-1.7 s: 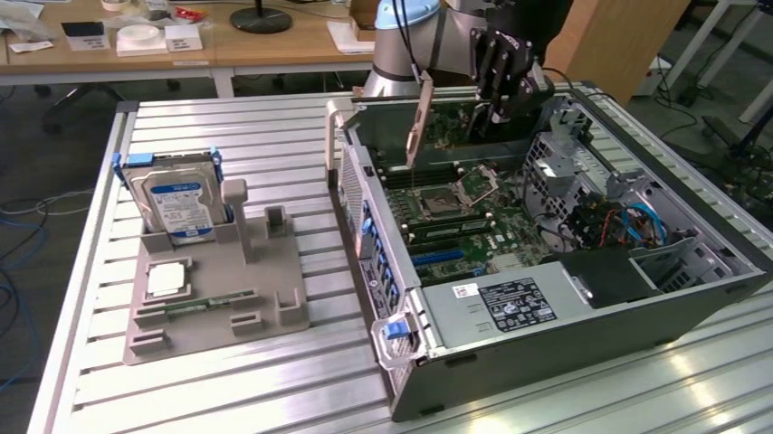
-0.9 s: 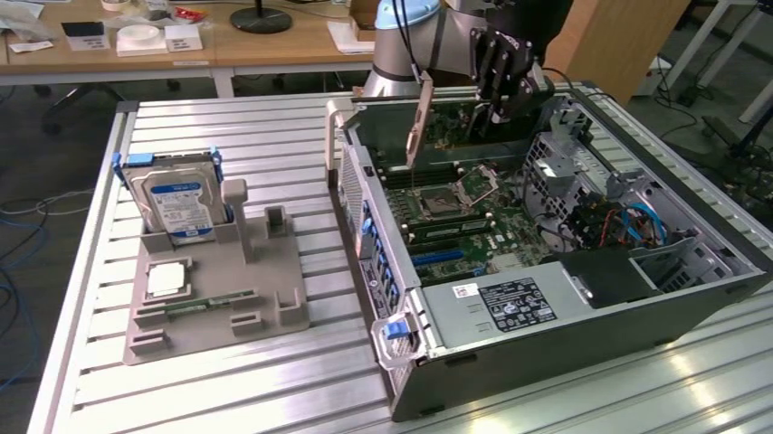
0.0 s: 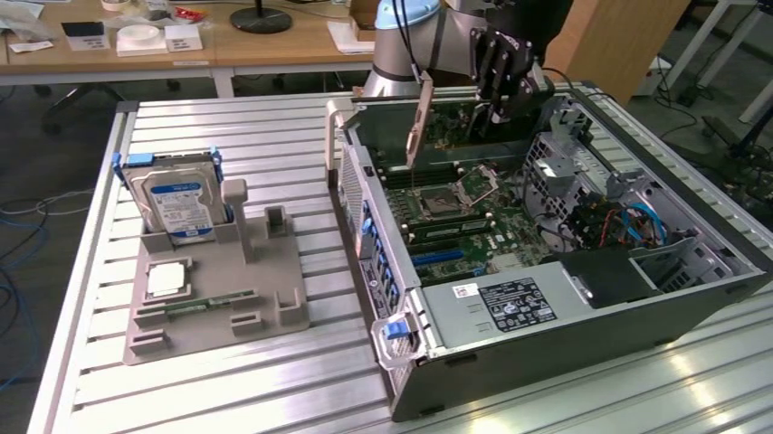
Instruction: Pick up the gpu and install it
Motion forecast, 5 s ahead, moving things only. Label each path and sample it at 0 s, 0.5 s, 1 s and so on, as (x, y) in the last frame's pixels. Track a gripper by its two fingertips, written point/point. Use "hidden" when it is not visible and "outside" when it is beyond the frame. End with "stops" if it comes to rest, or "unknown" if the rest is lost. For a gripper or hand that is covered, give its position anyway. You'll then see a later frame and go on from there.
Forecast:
graphics card with metal bracket: (476, 124) (474, 129) (472, 134) (471, 137) (470, 140) (469, 143) (467, 146) (467, 150) (466, 153) (465, 157) (464, 161)
gripper: (480, 125)/(487, 135) (478, 130)/(485, 140) (477, 136)/(483, 145) (476, 140)/(482, 150) (474, 145)/(480, 154) (473, 147)/(479, 157) (473, 149)/(478, 159) (472, 152)/(477, 161) (470, 156)/(476, 165) (470, 160)/(475, 170) (468, 165)/(473, 175)

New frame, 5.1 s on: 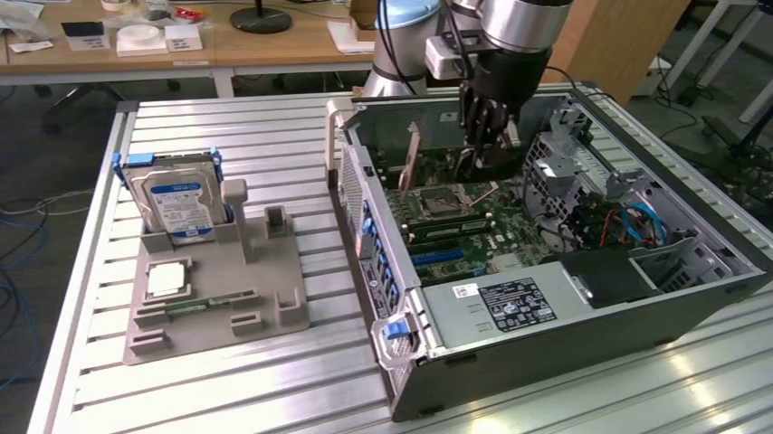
graphics card with metal bracket: (464, 162) (465, 165) (463, 169) (460, 174) (461, 179) (462, 184) (461, 189) (459, 194) (458, 199) (458, 204) (456, 210)
gripper: (468, 166)/(473, 176) (468, 170)/(473, 179) (466, 173)/(471, 183) (464, 177)/(469, 187) (466, 184)/(471, 194) (467, 189)/(472, 199) (466, 193)/(471, 203) (462, 198)/(467, 208) (463, 203)/(468, 213) (464, 208)/(469, 218) (461, 212)/(466, 222)

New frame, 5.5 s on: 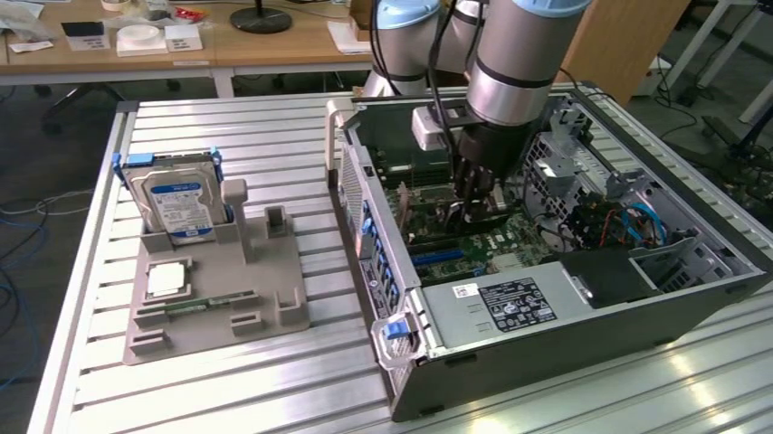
graphics card with metal bracket: (453, 216) (452, 218) (451, 221) (450, 225) (449, 228) (447, 231) (444, 234) (442, 236) stops
gripper: (458, 217)/(463, 227) (457, 220)/(462, 230) (456, 220)/(461, 231) (455, 224)/(459, 234) (452, 226)/(457, 236) (451, 229)/(456, 239) (449, 233)/(453, 243) (446, 235)/(450, 245) (444, 239)/(448, 249) stops

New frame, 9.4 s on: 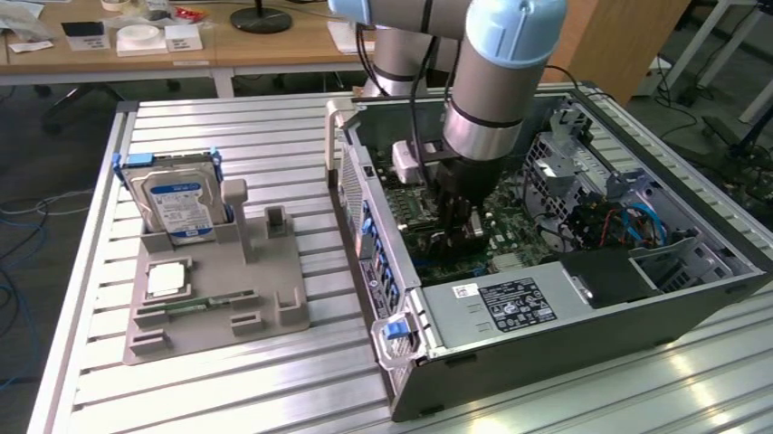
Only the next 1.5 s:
gripper: (440, 237)/(446, 251) (444, 226)/(450, 241) (446, 219)/(453, 233) (449, 224)/(450, 228)

